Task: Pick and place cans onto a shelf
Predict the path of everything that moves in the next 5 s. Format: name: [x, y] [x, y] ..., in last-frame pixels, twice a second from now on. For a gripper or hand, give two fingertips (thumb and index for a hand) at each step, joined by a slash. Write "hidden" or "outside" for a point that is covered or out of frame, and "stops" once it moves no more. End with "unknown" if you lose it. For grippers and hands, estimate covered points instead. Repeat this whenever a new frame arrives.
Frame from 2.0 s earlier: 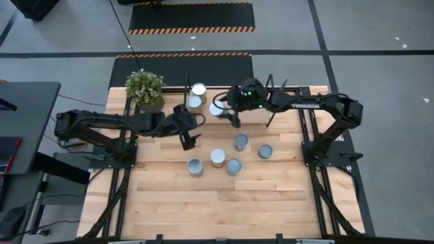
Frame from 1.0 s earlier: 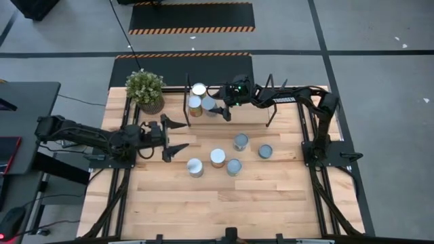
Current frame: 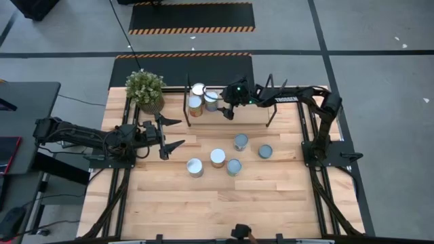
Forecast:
robot's left gripper: [182, 121]/[185, 140] [182, 121]/[185, 139] [182, 121]/[185, 139] [181, 120]/[185, 138] [177, 114]/[185, 130] [167, 107]/[180, 118] stops
robot's right gripper: [216, 109]/[220, 95] [215, 104]/[222, 90] [214, 101]/[221, 87] [212, 98]/[220, 85] [209, 101]/[216, 86] [204, 103]/[209, 87] [195, 104]/[200, 87] [191, 108]/[191, 92] [192, 110]/[192, 97] [193, 113]/[193, 100] [192, 115]/[191, 102]

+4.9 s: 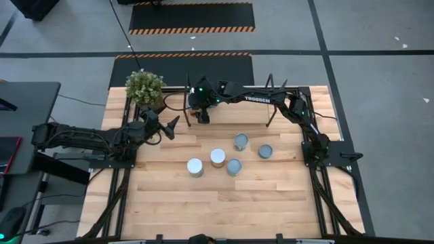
robot's left gripper: [167, 106]/[180, 116] [168, 106]/[180, 116] [168, 106]/[180, 116] [171, 109]/[182, 120] [176, 118]/[183, 132] [179, 125]/[183, 140] [178, 124]/[183, 139] [178, 124]/[183, 139] [178, 124]/[183, 139] [178, 124]/[183, 139] [176, 137]/[179, 151]
robot's right gripper: [192, 115]/[191, 103] [195, 115]/[195, 102] [196, 114]/[195, 102] [196, 125]/[195, 112] [195, 163]/[192, 145] [188, 174]/[187, 154] [190, 174]/[191, 155] [190, 174]/[191, 155] [202, 174]/[203, 154] [204, 175]/[205, 156] [201, 172]/[201, 154]

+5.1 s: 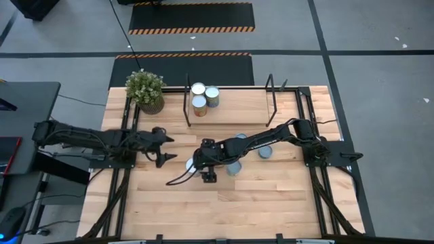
pale label can: [194, 167] [192, 161] [191, 159] [191, 157] [190, 157] [191, 157] [192, 153] [204, 134] [212, 118] [215, 111] [215, 110]
robot's left gripper: [174, 141]/[177, 155] [178, 147]/[181, 162] [180, 147]/[183, 161] [180, 147]/[184, 161] [177, 147]/[182, 161] [178, 142]/[183, 155] stops
robot's right gripper: [201, 172]/[200, 154] [199, 164]/[200, 146] [202, 164]/[202, 147] [200, 155]/[201, 138] [200, 161]/[199, 144] [193, 166]/[191, 148] [190, 163]/[189, 149] [204, 141]/[202, 127] [212, 122]/[215, 108] [210, 116]/[214, 103] [210, 112]/[214, 98]

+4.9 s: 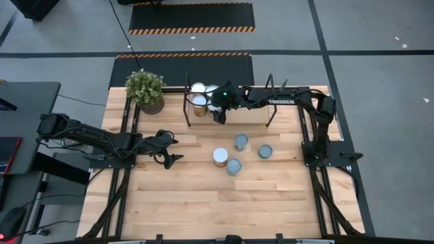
orange label can: [220, 157] [220, 157] [220, 157] [220, 157] [220, 157] hidden hidden hidden hidden hidden [227, 108]
robot's right gripper: [210, 112]/[214, 99] [208, 112]/[213, 97] [212, 105]/[217, 89] [234, 112]/[240, 96] [214, 147]/[214, 130] [212, 167]/[210, 149] [217, 163]/[216, 146] [218, 156]/[218, 143] [220, 123]/[223, 109] [222, 121]/[225, 107] [224, 112]/[228, 99]

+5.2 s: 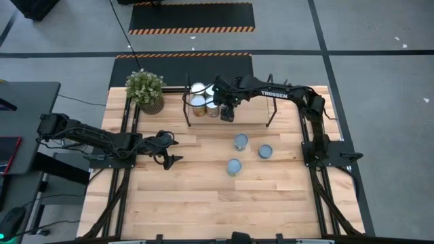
robot's right gripper: [224, 113]/[227, 100] [223, 113]/[229, 98] [233, 114]/[238, 98] [235, 114]/[241, 100] [232, 112]/[238, 98] [241, 115]/[248, 101] [230, 142]/[234, 125] [224, 169]/[222, 151] [226, 171]/[224, 152] [228, 172]/[226, 154] [221, 157]/[221, 139]

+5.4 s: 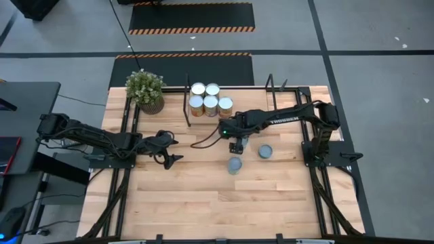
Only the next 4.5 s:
white and blue label can: [241, 141] [244, 138] hidden hidden [236, 95] [236, 96] [236, 98] [232, 97] [228, 97] [226, 98]
human hand: outside outside outside outside [261, 239]/[265, 221] [263, 239]/[270, 220] [265, 240]/[275, 219] [264, 236]/[273, 214] [264, 233]/[271, 210] [267, 237]/[275, 213]
robot's right gripper: [233, 144]/[236, 127] [240, 144]/[244, 130] [240, 132]/[243, 121] [240, 104]/[244, 93] [232, 100]/[234, 89] [234, 102]/[236, 89] [244, 102]/[246, 90] [238, 98]/[241, 85] [234, 91]/[238, 78] [243, 95]/[248, 83]

